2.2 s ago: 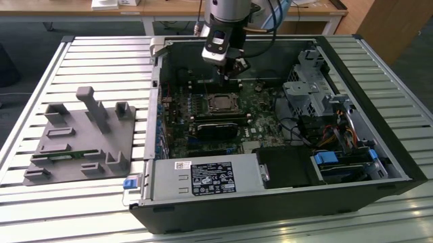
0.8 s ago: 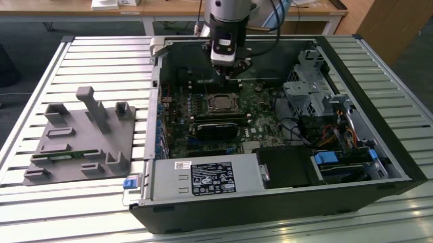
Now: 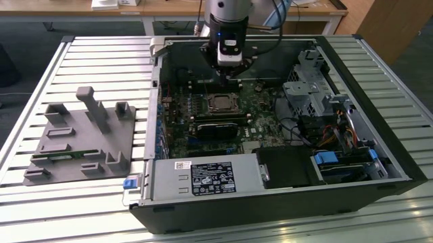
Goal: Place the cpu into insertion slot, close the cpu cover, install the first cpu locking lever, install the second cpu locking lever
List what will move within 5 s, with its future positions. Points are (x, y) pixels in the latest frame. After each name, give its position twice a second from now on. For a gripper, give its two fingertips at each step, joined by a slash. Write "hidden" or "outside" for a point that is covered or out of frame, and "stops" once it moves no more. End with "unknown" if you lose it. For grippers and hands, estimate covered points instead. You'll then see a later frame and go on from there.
gripper: (224, 89)/(223, 89) (224, 89)/(223, 89) (224, 89)/(223, 89) (224, 89)/(223, 89) (223, 89)/(223, 89) (223, 89)/(223, 89) (223, 89)/(222, 89) (223, 90)/(222, 90) (219, 90)/(218, 90) (213, 91)/(212, 91) (210, 92)/(209, 92)

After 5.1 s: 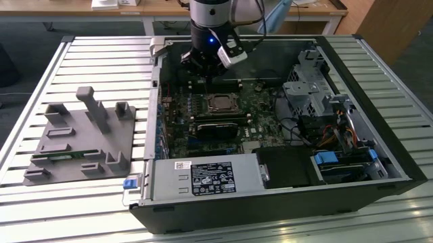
gripper: (209, 92)/(208, 92) (206, 92)/(205, 92) (204, 92)/(203, 92) (202, 93)/(201, 93) (199, 92)/(199, 92) (199, 91)/(198, 91) (199, 89)/(198, 89) (199, 88)/(198, 88) (200, 87)/(199, 87) (203, 86)/(202, 86) (207, 86)/(206, 86)

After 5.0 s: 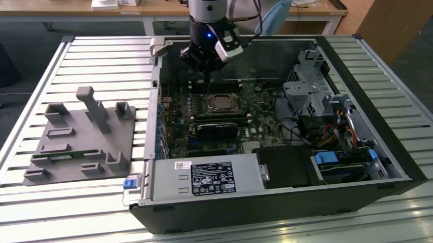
gripper: (207, 86)/(206, 86) (210, 86)/(210, 86) (210, 84)/(210, 84) (211, 84)/(211, 84) (212, 86)/(211, 86) (212, 87)/(211, 87) (212, 87)/(211, 87) (214, 87)/(214, 87) (216, 87)/(216, 87) (219, 88)/(218, 88) (221, 89)/(221, 89)

